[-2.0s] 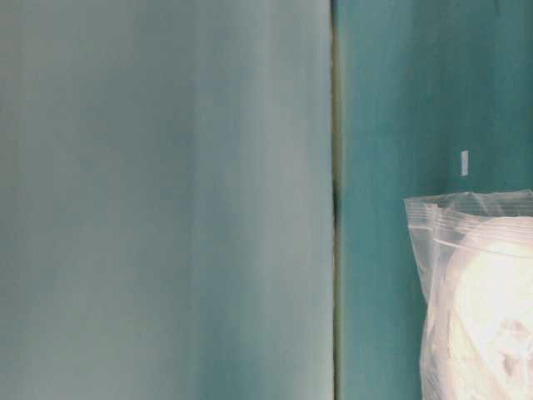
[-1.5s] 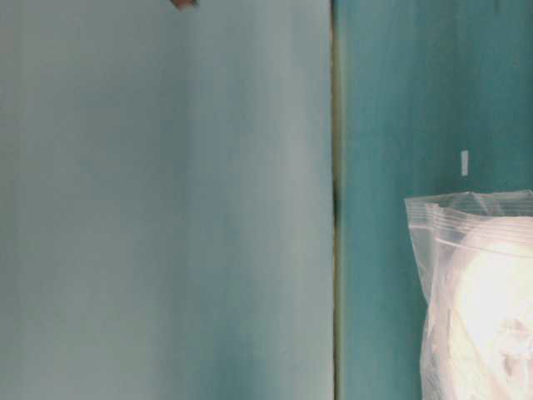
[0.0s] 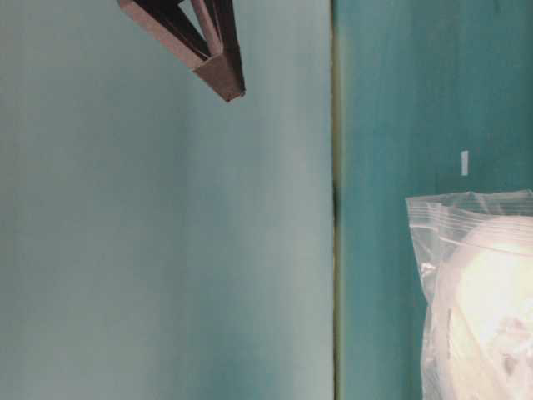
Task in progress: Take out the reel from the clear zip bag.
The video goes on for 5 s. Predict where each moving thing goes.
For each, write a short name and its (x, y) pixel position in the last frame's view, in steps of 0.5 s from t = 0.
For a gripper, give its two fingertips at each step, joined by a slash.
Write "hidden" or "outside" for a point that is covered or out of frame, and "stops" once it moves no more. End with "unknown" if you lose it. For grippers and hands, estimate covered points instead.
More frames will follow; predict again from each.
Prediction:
white plastic component reel: (506, 350) (506, 350) (506, 350) (506, 350) (506, 350) (506, 350) (506, 350) (507, 352) (511, 361) (512, 362) (511, 314)
black robot gripper: (232, 100)/(242, 95) (232, 100)/(242, 95) (277, 118)/(286, 106) (354, 149)/(360, 126) (431, 179)/(435, 145) (478, 214)/(480, 174) (482, 238)/(491, 199) (484, 246)/(499, 215) (491, 247)/(502, 228) (494, 243)/(504, 229) (493, 199)/(497, 182)

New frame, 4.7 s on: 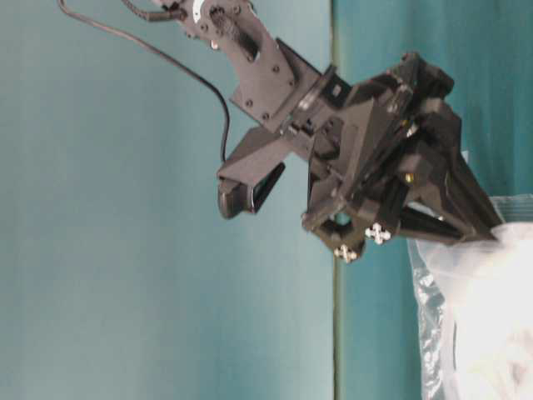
white plastic component reel: (512, 361) (508, 288) (503, 224) (502, 162) (501, 121) (498, 77) (497, 41) (497, 35) stops
black robot gripper: (495, 242)/(504, 227) (491, 173)/(494, 156) (487, 112)/(491, 95) (484, 51)/(488, 34) (480, 22)/(485, 5) outside outside outside outside outside outside

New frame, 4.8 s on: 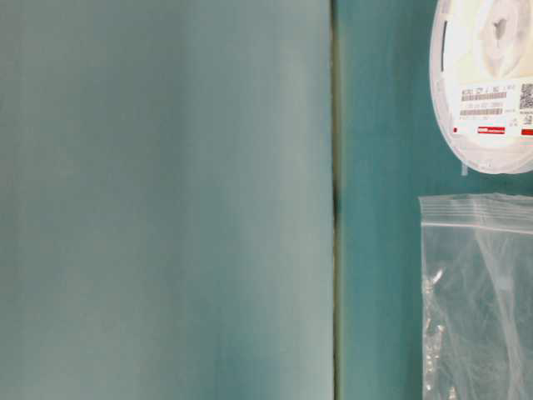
black robot gripper: outside outside outside (321, 13)/(352, 1) (196, 39)/(228, 35) (72, 7)/(82, 7) outside outside outside outside outside

